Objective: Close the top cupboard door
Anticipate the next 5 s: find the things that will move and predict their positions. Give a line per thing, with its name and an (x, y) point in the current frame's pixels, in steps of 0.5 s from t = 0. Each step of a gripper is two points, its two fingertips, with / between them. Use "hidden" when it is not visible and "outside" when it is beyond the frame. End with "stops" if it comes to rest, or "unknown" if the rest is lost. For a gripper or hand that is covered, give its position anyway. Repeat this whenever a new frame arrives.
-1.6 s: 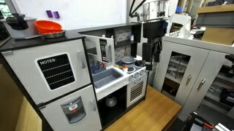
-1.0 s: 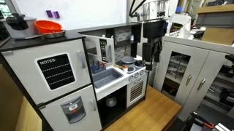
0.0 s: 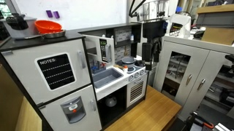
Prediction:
gripper: (156, 62)/(149, 70) (143, 60)/(135, 68) (132, 46)/(121, 53) (130, 43)/(119, 52) (130, 43)/(119, 51) (126, 44)/(113, 50) (119, 40)/(106, 45) (123, 27)/(110, 34) (122, 32)/(109, 38) (121, 33)/(108, 37) (122, 17)/(107, 21)

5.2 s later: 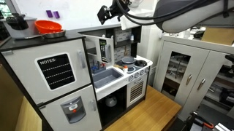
grey toy microwave door: (99, 49) (99, 49) (99, 49) (101, 47) (102, 45) stops
gripper: (117, 19)/(102, 22) (123, 31)/(108, 36) (125, 39)/(113, 46) (126, 33)/(114, 40) (127, 30)/(114, 35) (129, 34)/(116, 39) (129, 38)/(115, 41) (127, 39)/(113, 43) (127, 39)/(113, 43) (125, 39)/(111, 42) (118, 41)/(111, 42)

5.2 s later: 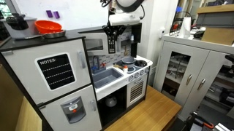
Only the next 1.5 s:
gripper: (116, 40)/(111, 41) (113, 37)/(113, 37) (110, 36)/(110, 36) (118, 34)/(118, 34)

